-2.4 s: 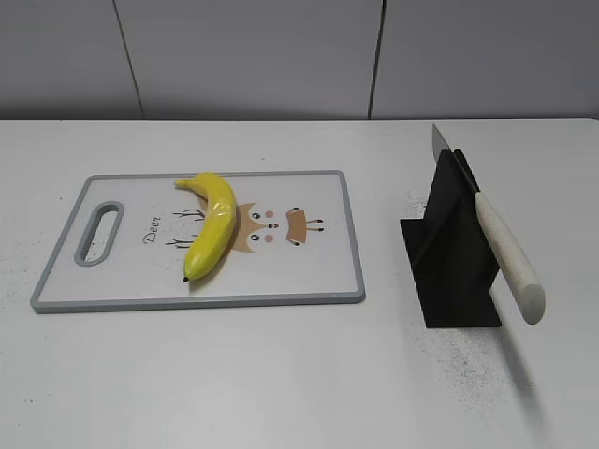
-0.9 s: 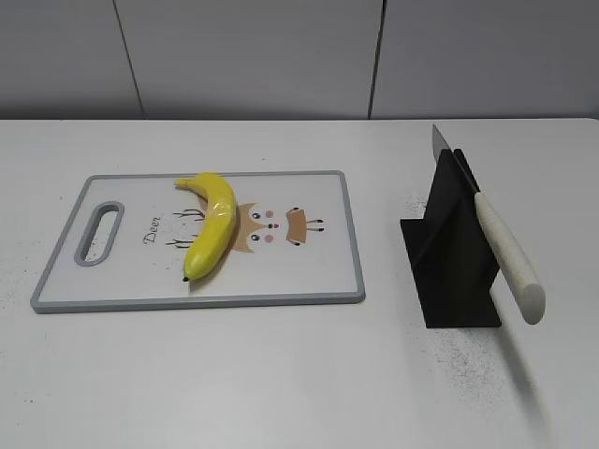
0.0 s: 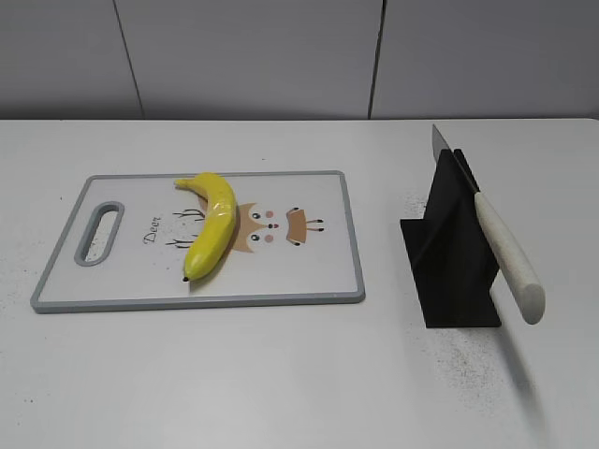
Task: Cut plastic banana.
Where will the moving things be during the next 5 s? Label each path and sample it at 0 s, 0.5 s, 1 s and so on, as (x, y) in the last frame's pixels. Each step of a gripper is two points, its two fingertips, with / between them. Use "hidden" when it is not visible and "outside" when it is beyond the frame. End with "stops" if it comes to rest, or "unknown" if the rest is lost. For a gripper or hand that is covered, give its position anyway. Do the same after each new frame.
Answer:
white-handled knife: (484, 215) (484, 215) (484, 215) (484, 215) (484, 215) (484, 215) (484, 215) (485, 216) (492, 215) (504, 206) (512, 152)
robot's right gripper: outside outside outside outside (583, 216)/outside (509, 232)/(577, 218) (479, 275)/(538, 263) (489, 279)/(510, 277) (490, 284)/(509, 283) (504, 248)/(524, 247) (512, 160)/(533, 160)

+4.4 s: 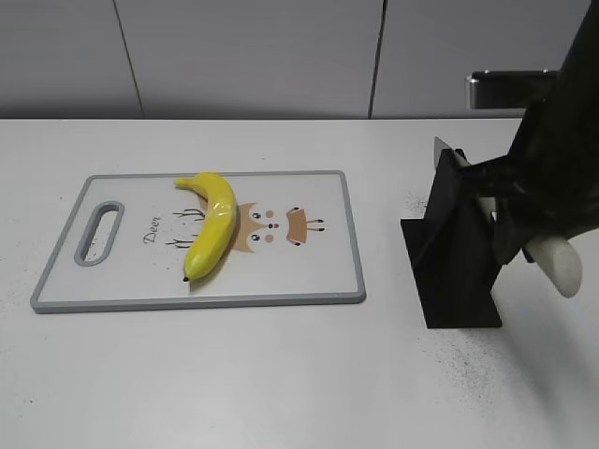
white-handled knife: (502, 212) (513, 158) (511, 107) (514, 84) (477, 61) (423, 36) (341, 64) (250, 103) (224, 113) (217, 109) (233, 128)
robot's left gripper: outside outside outside outside outside outside outside outside/(75, 39) (137, 73)/(132, 115) (146, 94)/(144, 113) (160, 125)/(160, 125)
robot's right gripper: (504, 258)/(523, 258) (512, 169)/(533, 169) (509, 119)/(530, 120) (511, 98)/(532, 98) (521, 77)/(541, 74) (455, 53)/(469, 47) (397, 70)/(403, 61) (325, 108)/(325, 98) (300, 133)/(299, 123) (293, 123)/(293, 113) (302, 129)/(301, 119)

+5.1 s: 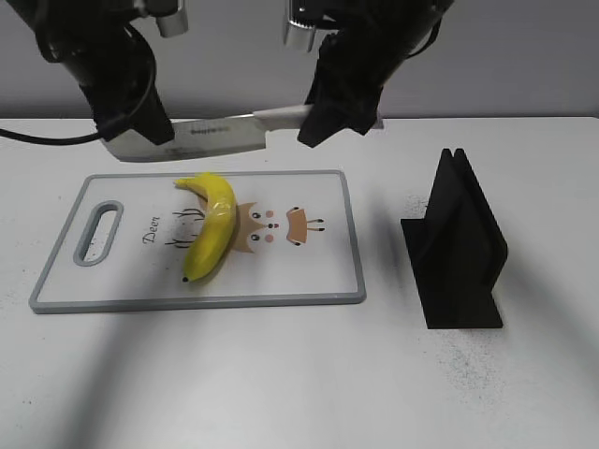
white-handled knife: (236, 132) (255, 197) (254, 195) (251, 142) (248, 70) (250, 53) (248, 52) (260, 40) (322, 15) (434, 32) (509, 98)
robot's left gripper: (166, 132)/(166, 132) (199, 194)/(199, 194) (200, 194)/(200, 194) (189, 150)/(189, 150) (175, 62)/(175, 62) (181, 52)/(182, 61) outside/(196, 42) outside outside outside outside
robot's right gripper: (307, 137)/(307, 128) (324, 223)/(324, 215) (324, 216)/(324, 207) (318, 150)/(318, 141) (327, 64)/(328, 52) (327, 63)/(327, 51) (321, 60)/(321, 49) (317, 58)/(322, 50) (342, 52)/(353, 48) (443, 50)/(459, 48) (529, 118)/(547, 119)

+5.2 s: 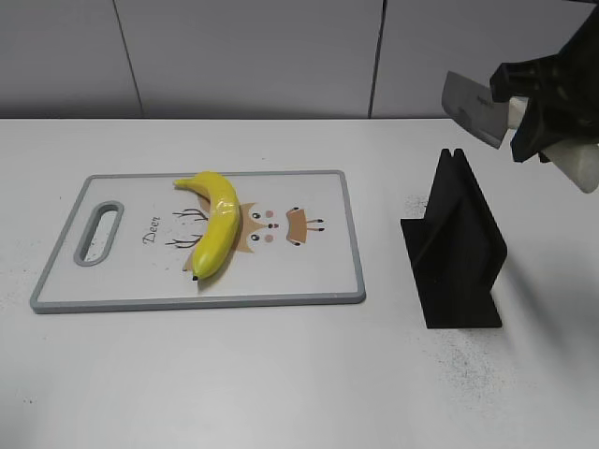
white-handled knife: (519, 132) (509, 147) (499, 176) (497, 194) (493, 211) (487, 223) stops
robot's right gripper: (526, 148)/(545, 149) (513, 164)/(531, 166) (506, 198)/(524, 199) (498, 228)/(516, 228) (498, 254)/(518, 254) (476, 224)/(547, 220) (590, 291)/outside outside outside stops

